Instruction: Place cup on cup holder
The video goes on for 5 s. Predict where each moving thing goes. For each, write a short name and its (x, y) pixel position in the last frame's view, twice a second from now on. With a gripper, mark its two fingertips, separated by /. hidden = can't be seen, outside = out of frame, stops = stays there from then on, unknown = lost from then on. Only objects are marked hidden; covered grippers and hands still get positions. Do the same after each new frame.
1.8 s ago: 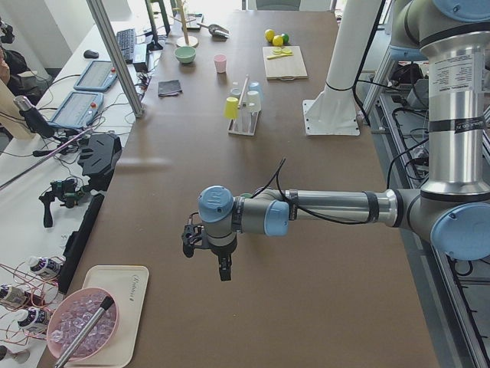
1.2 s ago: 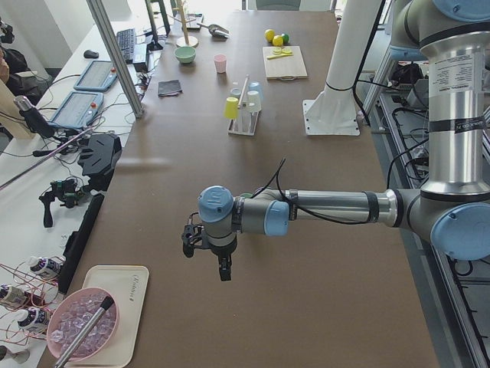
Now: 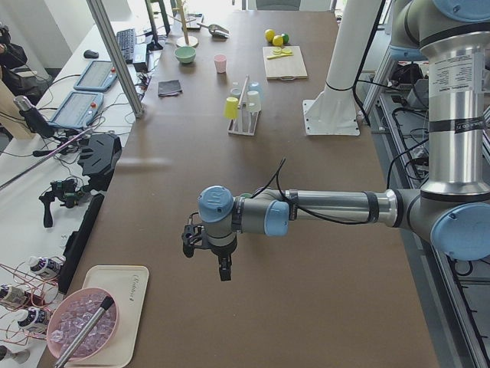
robot's left gripper: (227, 276)/(227, 249) (227, 276)/(227, 249) (227, 276)/(227, 249) (227, 276)/(227, 249) (226, 275)/(226, 248) (227, 276)/(227, 249) (226, 275)/(226, 248) (214, 259)/(214, 233) (199, 235)/(201, 212) (189, 215)/(193, 195) (204, 211)/(208, 193)
robot's right gripper: (234, 6)/outside (233, 11)/(230, 4) (231, 25)/(226, 19) (227, 32)/(220, 25) (224, 39)/(215, 33) (223, 49)/(212, 43) (220, 57)/(208, 51) (222, 63)/(209, 58) (224, 66)/(211, 63) stops

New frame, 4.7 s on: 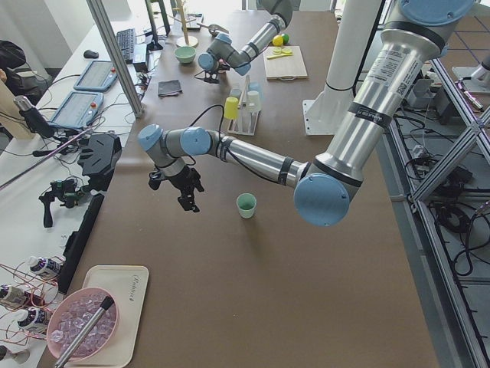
pink cup: hidden hidden hidden hidden hidden (218, 44) (216, 35) (214, 29) (214, 26) (212, 23) (211, 23)
robot's left gripper: (197, 211)/(202, 193) (206, 214)/(210, 196) (213, 220)/(215, 201) (219, 216)/(221, 198) (228, 217)/(230, 199) (234, 219)/(236, 200) (238, 219)/(240, 200) (241, 220)/(243, 202) (244, 221)/(245, 203) stops
robot's right gripper: (226, 68)/(212, 66) (226, 66)/(212, 65) (226, 65)/(212, 64) (226, 64)/(212, 62) (225, 62)/(214, 61) (222, 54)/(212, 52) (221, 40)/(211, 37) (220, 29)/(211, 26) (222, 31)/(213, 29) (218, 30)/(207, 28) (214, 27)/(203, 25)

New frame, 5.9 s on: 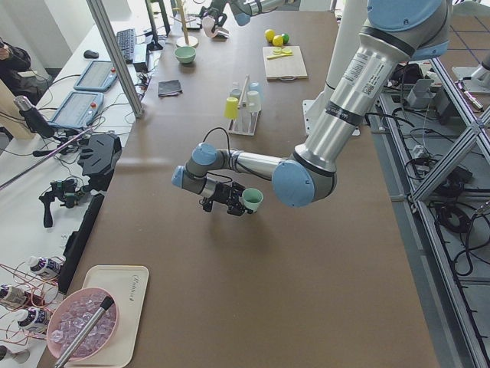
pink cup: (209, 27) (216, 36) (223, 45) (227, 55) (231, 66) (233, 72) (234, 76) (234, 79) (234, 83) stops
light green cup: (251, 200) (247, 188) (242, 176) (225, 167) (208, 157) (197, 142) (192, 124) (208, 110) (226, 96) (241, 84) (247, 84)
robot's left gripper: (253, 212)/(253, 200) (252, 205)/(253, 193) (240, 192)/(245, 180) (215, 184)/(226, 174) (193, 167)/(207, 162) (184, 142)/(198, 138) (178, 123)/(192, 118) (191, 102)/(205, 96) (214, 94)/(227, 88) (232, 87)/(244, 79) (244, 87)/(255, 79)
robot's right gripper: (212, 31)/(201, 27) (213, 38)/(202, 36) (226, 45)/(214, 45) (235, 52)/(222, 54) (236, 68)/(223, 69) (239, 75)/(226, 76) (238, 78)/(225, 78) (237, 78)/(225, 78) (239, 77)/(222, 77) (239, 77)/(222, 77) (232, 74)/(216, 73)

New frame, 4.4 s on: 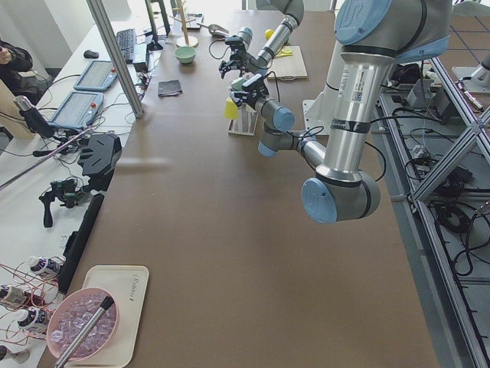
light green cup: (240, 84) (246, 84) (252, 84) (254, 85) (252, 87) (250, 88) (249, 90) (248, 92) (251, 103) (254, 113) (254, 113)
robot's left gripper: (231, 90)/(243, 82) (241, 86)/(252, 78) (248, 88)/(258, 80) (244, 89)/(254, 82) (240, 91)/(251, 84) (241, 92)/(251, 85) (241, 93)/(251, 87) (240, 96)/(251, 89) (239, 100)/(251, 92) (237, 102)/(252, 94) (224, 94)/(240, 88)
robot's right gripper: (239, 77)/(222, 77) (235, 75)/(219, 75) (219, 65)/(202, 65) (206, 54)/(192, 54) (194, 44)/(183, 44) (184, 42)/(181, 38) (192, 39)/(193, 32) (216, 33)/(218, 25) (229, 24)/(231, 16) (236, 12)/(236, 4) (243, 9)/(242, 2)

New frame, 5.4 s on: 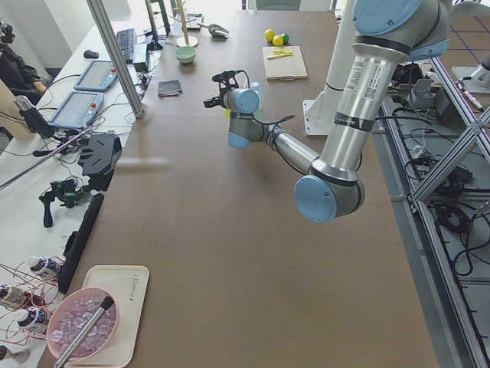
robot's left gripper: (208, 102)/(226, 96) (190, 129)/(207, 117) (181, 182)/(192, 164) (183, 245)/(191, 225) (190, 286)/(196, 261) (205, 303)/(210, 275) (217, 299)/(222, 270) (220, 293)/(225, 264) (224, 291)/(226, 263) stops

